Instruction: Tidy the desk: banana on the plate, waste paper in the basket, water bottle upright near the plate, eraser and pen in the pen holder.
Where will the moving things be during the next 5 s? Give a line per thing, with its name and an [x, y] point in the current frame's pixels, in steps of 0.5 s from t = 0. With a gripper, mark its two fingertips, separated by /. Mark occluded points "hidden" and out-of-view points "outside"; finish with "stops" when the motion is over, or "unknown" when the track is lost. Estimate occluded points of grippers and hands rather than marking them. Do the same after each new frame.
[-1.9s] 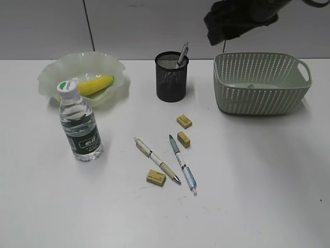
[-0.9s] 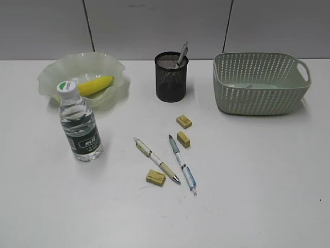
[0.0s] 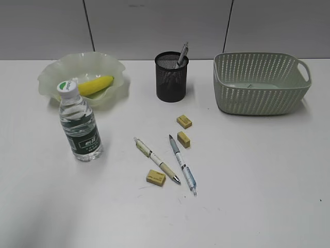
blue and white pen: [183, 165] [183, 165] [183, 165] [183, 165] [183, 165] [183, 165] [183, 165] [183, 165] [183, 165] [183, 164] [190, 149]
robot's left gripper: outside [62, 31]/[78, 50] [139, 63]/[145, 85] [161, 110]/[158, 132] [185, 113]/[176, 131] [179, 126]/[169, 139] [190, 128]/[180, 138] [195, 134]/[187, 144] [178, 138]/[167, 145] [184, 145]/[173, 151] [189, 152]/[177, 157]

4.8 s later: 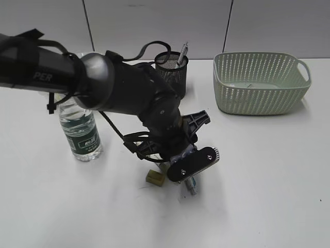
blue and white pen: [184, 164] [196, 133] [209, 101] [222, 70] [193, 30] [172, 14] [169, 41] [168, 59] [171, 63] [175, 67] [177, 69]
robot's left gripper: [187, 146]/[176, 152] [187, 153]/[184, 155] [192, 151]/[189, 152] [214, 78]/[213, 82] [162, 5]/[164, 7] [164, 21]/[166, 22] [167, 47]/[170, 48] [158, 48]/[174, 51] outside outside outside

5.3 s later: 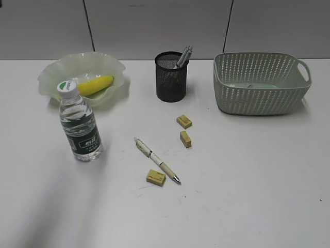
robot's left gripper: outside outside outside outside [56, 117]/[72, 133] outside outside stops
robot's right gripper: outside outside outside outside outside outside outside [237, 110]/[258, 95] [163, 127]/[177, 114] [150, 149]/[163, 137] [153, 166]/[165, 154]

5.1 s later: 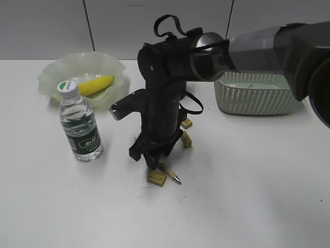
beige and white pen: [157, 161] [158, 160] [158, 149] [154, 104] [175, 8] [173, 28] [171, 49] [169, 69] stops
robot's right gripper: [152, 165]/[164, 154] [153, 162]/[162, 154] [157, 161]/[161, 157] [152, 112]/[156, 109] [169, 5]/[174, 4] [160, 18]/[165, 17] [159, 38]/[163, 37] [155, 42]/[169, 38] [191, 55]/[208, 49] [248, 76]/[268, 67] outside

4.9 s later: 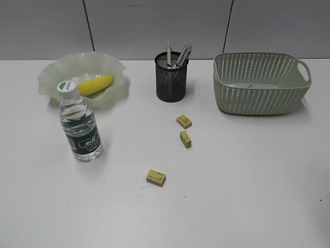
yellow eraser: [156, 178] [156, 178] [156, 178] [156, 178] [156, 178] [156, 178] [156, 178] [157, 178] [156, 177] [162, 130] [172, 52]
robot's left gripper: outside outside outside [0, 155]/[12, 171] [85, 138]/[93, 161] [138, 144]/[141, 168] [148, 156]/[148, 178] [155, 160]/[154, 180] [156, 171]/[156, 181] [169, 144]/[169, 148] [195, 31]/[197, 35]

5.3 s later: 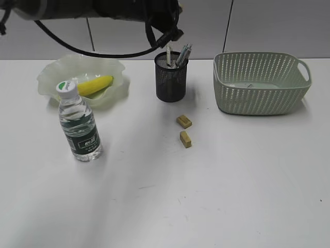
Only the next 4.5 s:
robot's left gripper: [174, 10]/[177, 14] [172, 46]/[174, 49] [168, 44]/[179, 53] [165, 6]/[179, 19] outside outside outside stops
robot's right gripper: outside outside outside outside outside outside outside [265, 73]/[285, 61] [194, 104]/[209, 94] [179, 133]/[194, 125]

